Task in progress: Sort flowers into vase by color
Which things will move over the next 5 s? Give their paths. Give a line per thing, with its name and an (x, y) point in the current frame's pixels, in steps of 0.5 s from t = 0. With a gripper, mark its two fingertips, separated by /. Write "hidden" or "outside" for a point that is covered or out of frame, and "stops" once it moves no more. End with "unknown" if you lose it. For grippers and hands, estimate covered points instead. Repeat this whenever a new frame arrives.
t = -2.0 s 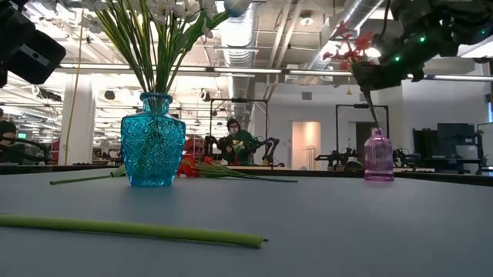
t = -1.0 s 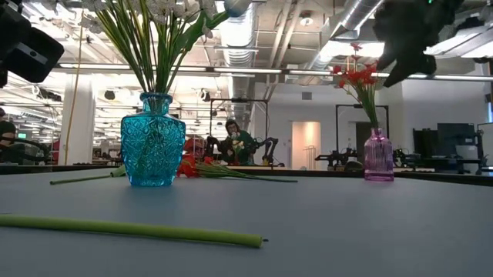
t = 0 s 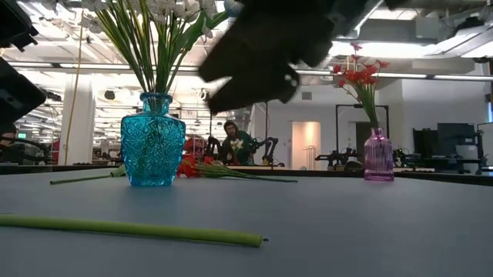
red tulip: (127, 229) (127, 229) (127, 229) (127, 229) (121, 178) (54, 178) (173, 198) (176, 198) (181, 187) (439, 23) (354, 27)
robot's left gripper: outside outside outside (39, 49)/outside (2, 68)/outside (2, 69)/outside (8, 71)/outside stops
robot's right gripper: (202, 71)/(211, 105) (13, 82)/(72, 111) outside outside outside (134, 163)/(135, 163) (279, 210)/(286, 202) (266, 235)/(279, 225) (298, 197)/(298, 196) outside (346, 8)/(346, 8)

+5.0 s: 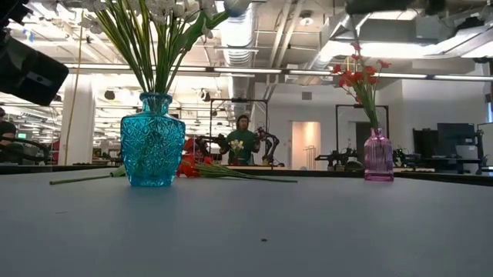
red tulip: (354, 27) (379, 40) (404, 53) (428, 65) (420, 54) (411, 46) (384, 15) (343, 19) (384, 32) (424, 42) (415, 50)
robot's left gripper: (8, 72)/outside (15, 78)/outside (20, 28)/outside (37, 31)/outside (40, 36)/outside (39, 43)/outside (37, 54)/outside (37, 58)/outside (36, 64)/outside (37, 63)/outside (47, 66)/(3, 55)
robot's right gripper: (346, 8)/(346, 8) (389, 47)/(389, 47) (413, 57)/(413, 57) (429, 60)/(429, 60) (417, 61)/(417, 61) (410, 51)/(410, 51) (385, 31)/(385, 31) (333, 11)/(333, 11) (379, 46)/(379, 46) (417, 60)/(417, 60) (409, 68)/(409, 68)

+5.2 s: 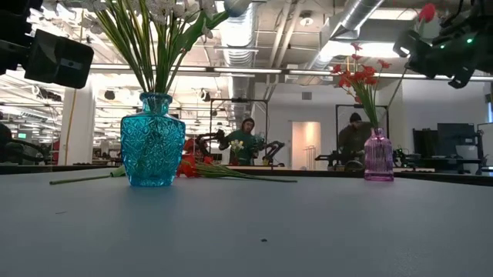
red tulip: (412, 54) (398, 64) (390, 77) (387, 86) (383, 95) stops
robot's left gripper: (50, 68)/(7, 57) (50, 68)/(6, 58) (50, 68)/(6, 59) (49, 68)/(6, 59) (46, 80)/(5, 66) outside (1, 121)/outside outside outside outside outside
robot's right gripper: (406, 68)/(406, 68) (395, 77)/(395, 77) (382, 81)/(389, 84) (378, 87)/(389, 89) (383, 81)/(393, 90) (361, 66)/(365, 78) (353, 66)/(353, 79) (351, 61)/(350, 74) (341, 46)/(340, 60) (322, 51)/(322, 64) (304, 70)/(305, 82)

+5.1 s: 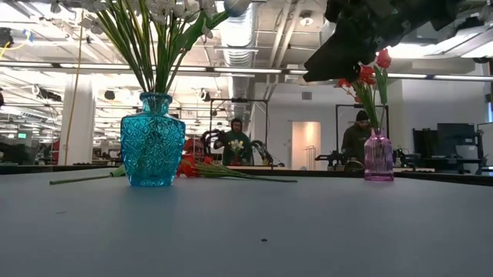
red tulip: (116, 174) (116, 174) (116, 174) (116, 174) (116, 174) (114, 174) (116, 161) (155, 95) (194, 54) (208, 41) (216, 34)
robot's left gripper: outside (154, 75)/(160, 73) (119, 135)/(127, 134) (106, 167)/(116, 165) (97, 177)/(111, 176) (106, 178)/(114, 178) (120, 172)/(120, 172) (161, 98)/(161, 98) (198, 38)/(198, 38) (217, 9)/(217, 9) outside
robot's right gripper: (303, 68)/(303, 80) (317, 77)/(311, 87) (340, 77)/(327, 86) (342, 75)/(329, 85) (345, 90)/(332, 97) (338, 89)/(327, 97) (337, 87)/(326, 94) (335, 87)/(325, 95) (306, 73)/(305, 79) outside outside

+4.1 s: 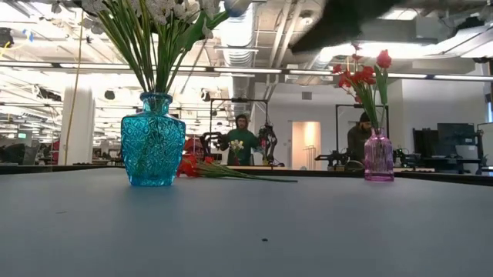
red tulip: (202, 46) (210, 39) (217, 32) (223, 27) hidden hidden (361, 35) (363, 46) (359, 58) (356, 71) (357, 79)
robot's left gripper: (206, 34)/(206, 34) (220, 5)/(220, 5) outside outside (226, 2)/(226, 1) (194, 27)/(195, 23) (180, 86)/(182, 83) (173, 109)/(175, 105) (175, 110)/(176, 106) stops
robot's right gripper: (292, 55)/(293, 60) outside outside/(240, 2) (218, 7)/(223, 14) (230, 13)/(231, 13) outside (363, 39)/(363, 40) (362, 57)/(362, 57) (358, 67)/(358, 67) (361, 84)/(362, 84) (357, 95)/(361, 94)

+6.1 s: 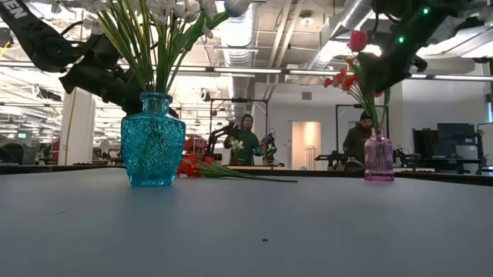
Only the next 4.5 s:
bunch of small red flowers: (223, 170) (223, 170) (223, 170) (223, 170) (222, 170) (222, 170) (231, 166) (283, 146) (335, 127) (366, 115)
robot's left gripper: (173, 117)/(175, 113) (172, 120)/(173, 116) (165, 130)/(166, 126) (165, 130)/(165, 126) (164, 132)/(165, 128) (156, 145)/(156, 142) (152, 149)/(153, 145) stops
robot's right gripper: (363, 96)/(376, 95) (370, 84)/(380, 91) (362, 51)/(363, 71) (281, 101)/(289, 111) (239, 162)/(251, 163) (231, 180)/(244, 179) (233, 181)/(239, 179) (254, 145)/(254, 145) (345, 128)/(345, 128) (372, 76)/(372, 76)

